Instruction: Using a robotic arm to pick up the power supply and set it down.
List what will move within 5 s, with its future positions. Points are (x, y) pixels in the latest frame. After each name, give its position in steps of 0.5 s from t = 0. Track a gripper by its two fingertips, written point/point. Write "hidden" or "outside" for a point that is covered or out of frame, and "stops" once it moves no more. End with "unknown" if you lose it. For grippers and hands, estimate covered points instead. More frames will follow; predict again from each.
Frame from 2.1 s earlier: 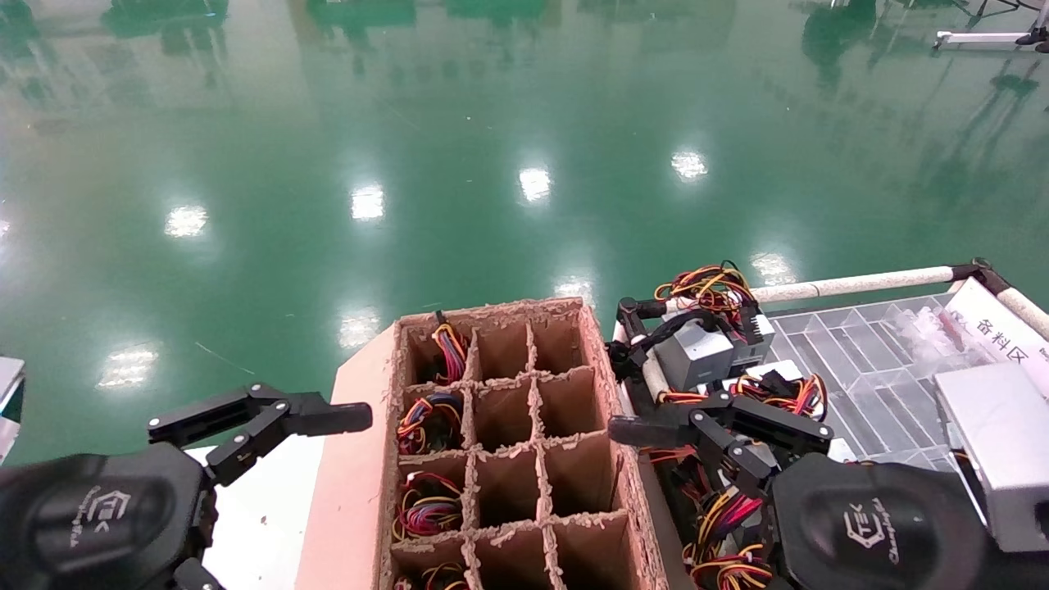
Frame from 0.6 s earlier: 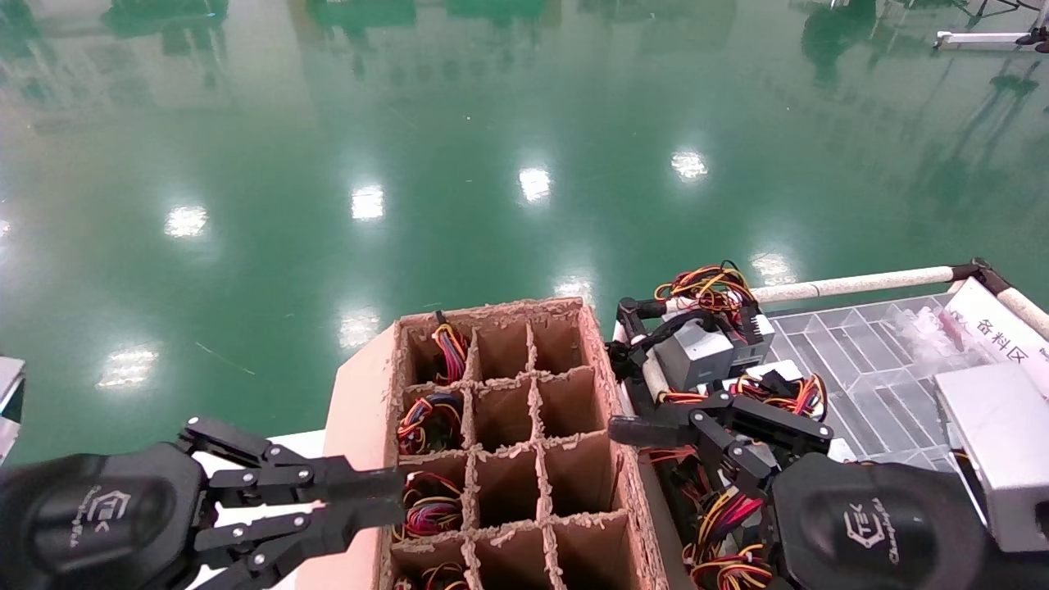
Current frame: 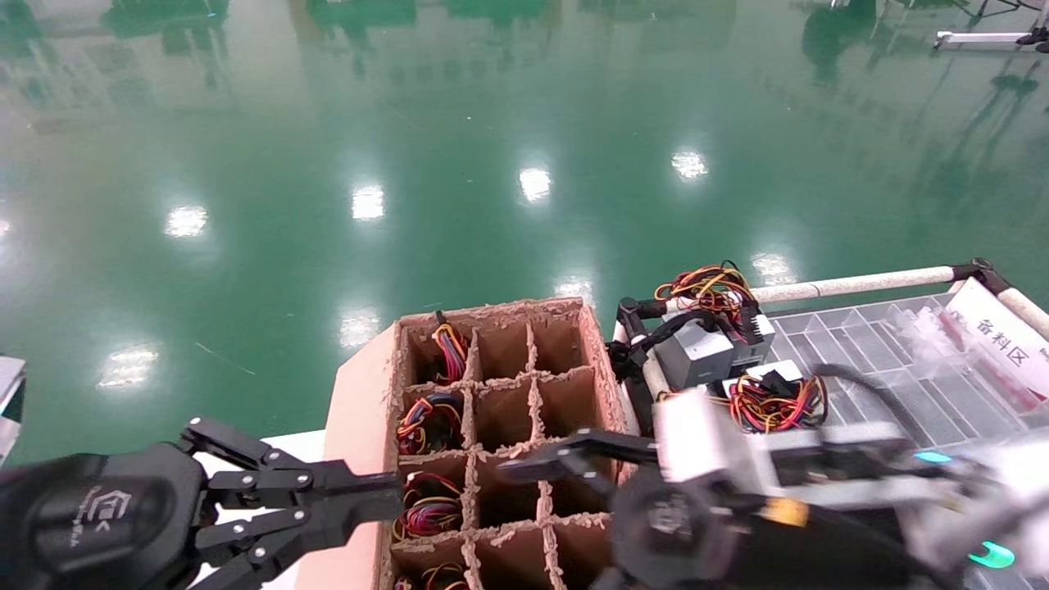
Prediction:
robot's left gripper: (400, 494)/(400, 484) (399, 512)/(398, 468) (386, 556)/(386, 436) (370, 588)/(372, 418) outside/(368, 414) stops
robot's right gripper: outside/(514, 503) outside/(449, 541) outside/(434, 547) outside/(422, 555) outside/(419, 579) outside/(425, 567) outside/(429, 578) outside/(442, 565) outside/(437, 572) outside outside

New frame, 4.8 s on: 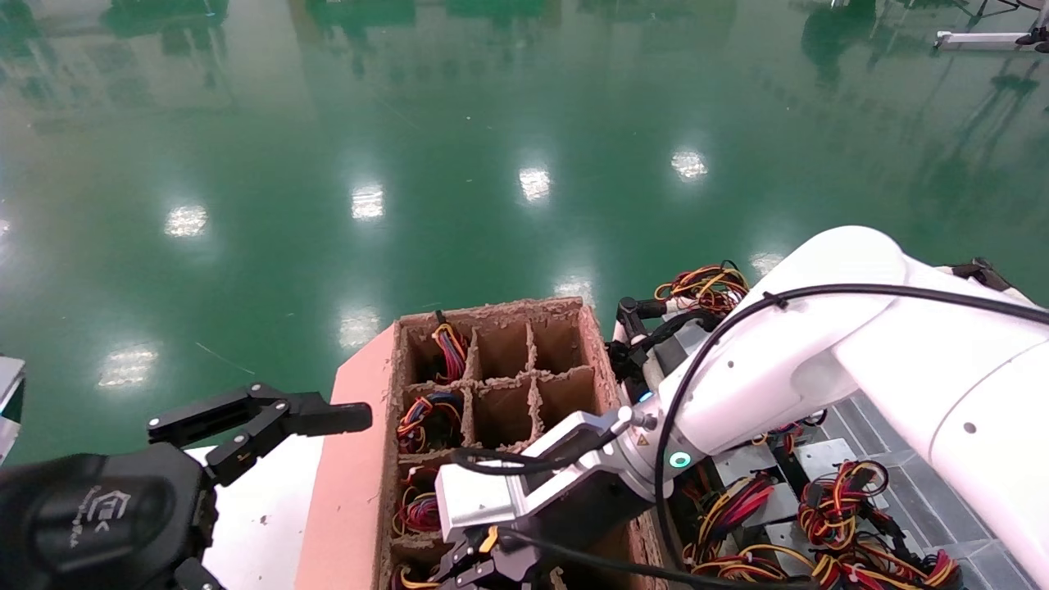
gray power supply with colored cables: (431, 583) (429, 569) (428, 529) (484, 366) (635, 255) (778, 235) (863, 238) (847, 274) (810, 289) (793, 290) (794, 289)
robot's right gripper: outside (431, 576)/(430, 570) (439, 440)/(439, 435) (501, 248)/(502, 243) (658, 98)/(659, 93) (814, 74)/(816, 69) (892, 128)/(893, 124) (875, 177)/(876, 174) (817, 210)/(817, 207) (808, 205)/(810, 202) (813, 228)/(815, 226)

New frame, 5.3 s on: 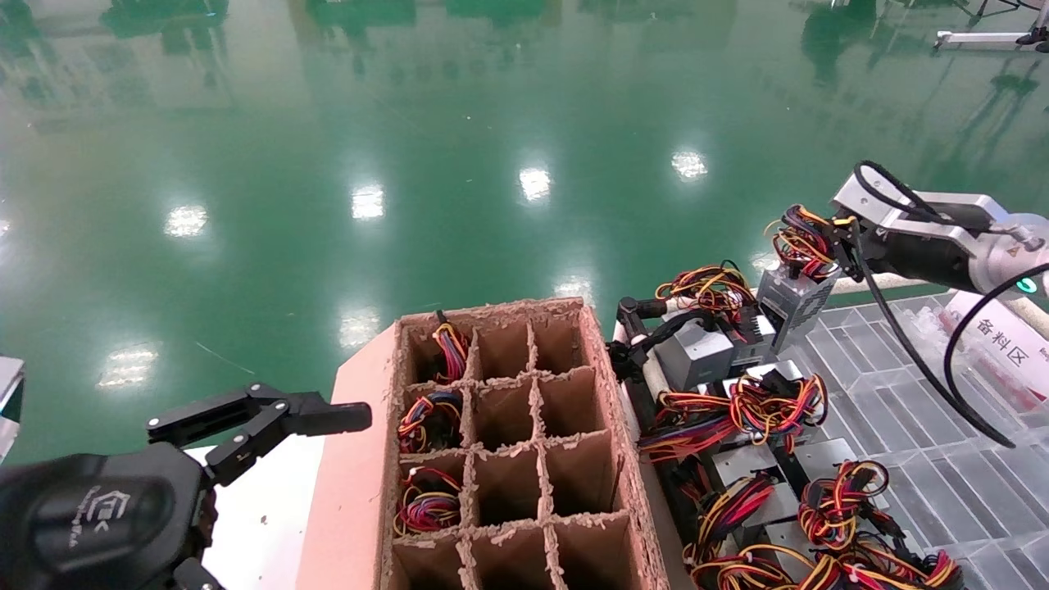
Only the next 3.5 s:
gray power supply with colored cables: (795, 288) (796, 299) (811, 318) (795, 310) (785, 312) stops
robot's right gripper: (812, 236)/(814, 233) (835, 249)/(837, 247) (846, 259)/(848, 257) (816, 249)/(818, 247) (795, 260)/(797, 258) (795, 261)/(802, 252) (815, 229)/(845, 203) (736, 256)/(779, 219)

